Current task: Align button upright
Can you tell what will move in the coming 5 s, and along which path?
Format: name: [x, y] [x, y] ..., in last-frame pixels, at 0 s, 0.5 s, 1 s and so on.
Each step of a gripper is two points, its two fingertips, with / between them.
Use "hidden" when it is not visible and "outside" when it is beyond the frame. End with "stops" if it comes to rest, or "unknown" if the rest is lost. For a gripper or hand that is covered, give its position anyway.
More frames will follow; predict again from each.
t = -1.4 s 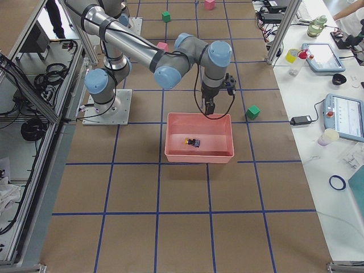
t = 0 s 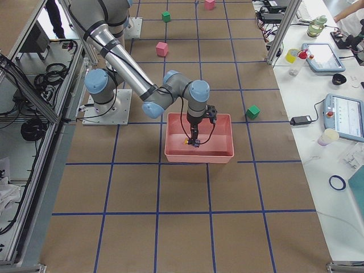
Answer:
robot's right gripper: [192, 124]/[193, 138] [191, 125]/[192, 139] [194, 127]/[196, 142] [196, 128]/[198, 143] stops

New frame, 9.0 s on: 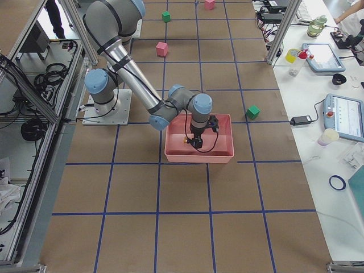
yellow-capped push button: [192, 141] [192, 141] [192, 141] [193, 136] [200, 111] [207, 86] [211, 65] [203, 62] [195, 58] [191, 57] [190, 58]
robot's left gripper: outside outside outside outside outside outside outside outside outside outside/[176, 2] outside/[172, 7]
robot's right gripper: [193, 133]/[196, 147] [192, 133]/[195, 147] [193, 139]/[194, 145] [195, 139]/[197, 145] [205, 127]/[207, 133] [217, 93]/[219, 98] [213, 59]/[214, 64] [205, 49]/[205, 53] [197, 54]/[197, 59] [194, 58]/[194, 62] [193, 57]/[193, 61]

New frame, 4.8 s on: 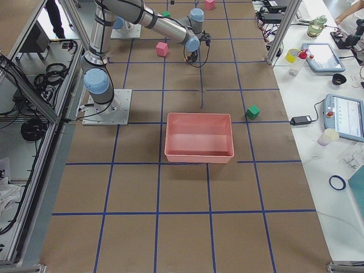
robot's left gripper: outside/[173, 6] [173, 7]/[172, 14] [169, 14]/[167, 21] [169, 23]/[167, 30] [170, 32]/[168, 39] [175, 37]/[172, 44] [181, 41]/[179, 47] [182, 45]/[182, 52] [185, 49]/[185, 56] [187, 52]/[187, 59] [188, 55]/[187, 62]
robot's right gripper: [193, 57]/[194, 61] [192, 57]/[193, 61] [193, 49]/[196, 58] [205, 43]/[210, 53] [205, 38]/[210, 50] [205, 39]/[209, 51] [206, 41]/[210, 53] [206, 41]/[210, 54] [207, 40]/[210, 53] stops

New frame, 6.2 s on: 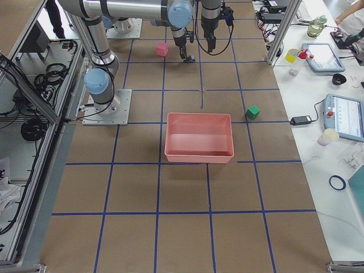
yellow-capped push button: [189, 59] [187, 56] [185, 53] [182, 51] [183, 49] [184, 47] [186, 44] [187, 41] [188, 46] [188, 51] [189, 54]
robot's left gripper: [186, 59]/[186, 62] [181, 58]/[181, 61] [178, 55]/[179, 58] [178, 50]/[179, 53] [180, 46]/[180, 48] [181, 44]/[179, 46] [182, 38]/[182, 40] [184, 40]/[187, 42] [184, 47]/[189, 49] [186, 50]/[191, 51] [188, 53]/[194, 54]

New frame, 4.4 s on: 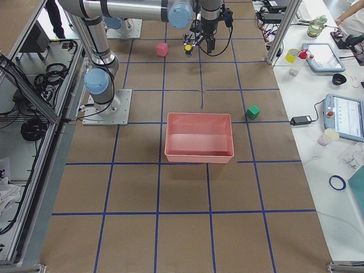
robot's left gripper: [185, 50]/[191, 51] [188, 52]/[193, 53] [189, 55]/[194, 55] [188, 56]/[194, 57] [187, 56]/[194, 57] [186, 51]/[198, 53] [185, 46]/[197, 50] [190, 34]/[201, 38] [199, 13]/[205, 17] outside outside

